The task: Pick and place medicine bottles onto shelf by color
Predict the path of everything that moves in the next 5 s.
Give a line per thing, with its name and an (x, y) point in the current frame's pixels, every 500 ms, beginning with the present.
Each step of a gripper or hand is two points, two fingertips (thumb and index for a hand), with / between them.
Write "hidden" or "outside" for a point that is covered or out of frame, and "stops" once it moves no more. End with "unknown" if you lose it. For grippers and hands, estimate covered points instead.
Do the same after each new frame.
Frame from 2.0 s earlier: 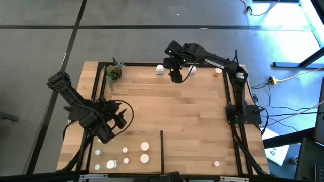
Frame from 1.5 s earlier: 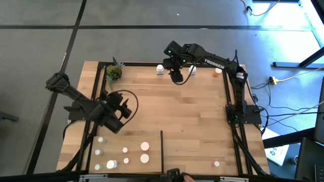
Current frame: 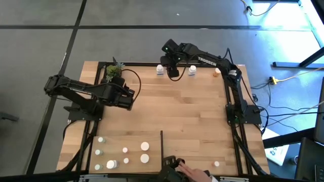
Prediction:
robot's left gripper: (119, 81)/(125, 84) (117, 80)/(124, 83) (125, 79)/(131, 82) (126, 80)/(132, 84) stops
robot's right gripper: (166, 69)/(165, 63) (169, 65)/(168, 59) (167, 64)/(166, 58) (165, 66)/(164, 60) (164, 67)/(163, 61) (163, 69)/(163, 64) (162, 70)/(161, 64) (161, 70)/(160, 64) (161, 70)/(160, 65) (161, 70)/(160, 66) (160, 76)/(159, 72)

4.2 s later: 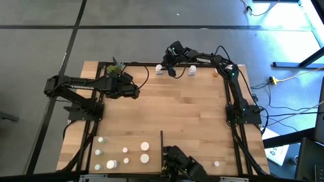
white medicine bottle: (159, 70) (158, 72) (157, 75) (157, 77) stops
hand on the right: outside outside outside outside (178, 173)/(180, 167) (177, 179)/(180, 174) (181, 179)/(183, 173) (188, 176)/(192, 169) (194, 177)/(198, 171) (196, 176)/(201, 170) (196, 176)/(201, 170)
robot's left gripper: (126, 81)/(132, 85) (126, 81)/(132, 85) (126, 82)/(132, 85) (126, 82)/(132, 85) (126, 82)/(132, 85) (126, 81)/(132, 86) (138, 81)/(141, 87) (140, 70)/(142, 76) (148, 72)/(150, 78) (155, 75)/(156, 81) (155, 75)/(157, 81)
robot's right gripper: (161, 70)/(160, 65) (161, 73)/(160, 68) (160, 78)/(159, 74) (162, 79)/(161, 74) (166, 74)/(166, 69) (167, 75)/(166, 70) (168, 74)/(167, 69) (173, 65)/(173, 60) (177, 66)/(177, 61) (178, 62)/(177, 56) (178, 62)/(177, 56)

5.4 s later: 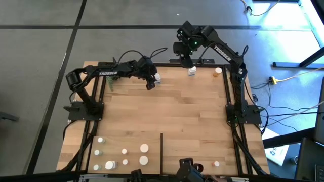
robot's right gripper: (178, 62)/(177, 56) (177, 62)/(177, 56) (177, 62)/(177, 56) (177, 61)/(177, 56) (177, 61)/(177, 56) (175, 60)/(175, 54) (172, 56)/(172, 51) stops

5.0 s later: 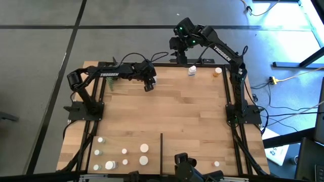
white medicine bottle: (153, 80) (148, 82) (141, 87) (134, 94) (131, 104) (129, 112) (124, 119) (120, 125) (118, 129) (116, 130) (115, 131)
robot's left gripper: (152, 76)/(153, 81) (147, 78)/(149, 83) (140, 83)/(142, 88) (133, 89)/(135, 95) (130, 99)/(131, 105) (128, 107)/(129, 113) (123, 115)/(124, 121) (119, 121)/(120, 127) (117, 125)/(117, 131) (117, 125)/(117, 131) (115, 125)/(114, 132)
robot's right gripper: (171, 55)/(171, 49) (171, 55)/(171, 49) (171, 54)/(170, 49) (170, 54)/(170, 49) (170, 54)/(170, 49) (170, 54)/(170, 49) (170, 55)/(170, 50) (171, 76)/(167, 71) (171, 84)/(166, 80) (169, 81)/(165, 76) (165, 78)/(161, 73)

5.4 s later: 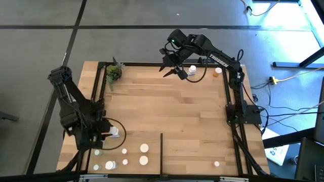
white medicine bottle: (113, 132) (112, 139) (111, 147) (112, 151) stops
robot's left gripper: (113, 128)/(112, 134) (111, 137)/(111, 144) (109, 143)/(110, 150) (110, 146)/(110, 153) (110, 147)/(111, 154) (110, 146)/(111, 153) (110, 146)/(111, 155) (108, 145)/(108, 155) (111, 133)/(113, 144) (118, 118)/(122, 127) (120, 100)/(125, 108)
robot's right gripper: (163, 77)/(160, 72) (163, 77)/(159, 72) (163, 77)/(159, 72) (163, 77)/(159, 72) (163, 77)/(159, 72) (163, 77)/(159, 72) (163, 77)/(159, 72) (163, 77)/(159, 72) (163, 77)/(159, 71) (162, 76)/(158, 70) (168, 70)/(167, 65)

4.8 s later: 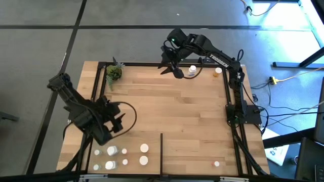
robot's left gripper: (120, 105)/(125, 114) (119, 95)/(125, 103) (120, 94)/(126, 101) (123, 96)/(129, 104) (129, 100)/(134, 108) (138, 116)/(139, 126) (141, 133)/(138, 145) stops
robot's right gripper: (161, 74)/(158, 69) (179, 66)/(180, 61) (189, 64)/(191, 59) (201, 96)/(201, 90) (217, 129)/(216, 122) (222, 144)/(221, 138) (223, 159)/(221, 152) (222, 162)/(219, 155) (221, 165)/(218, 158) (216, 163)/(214, 155) (220, 168)/(216, 159)

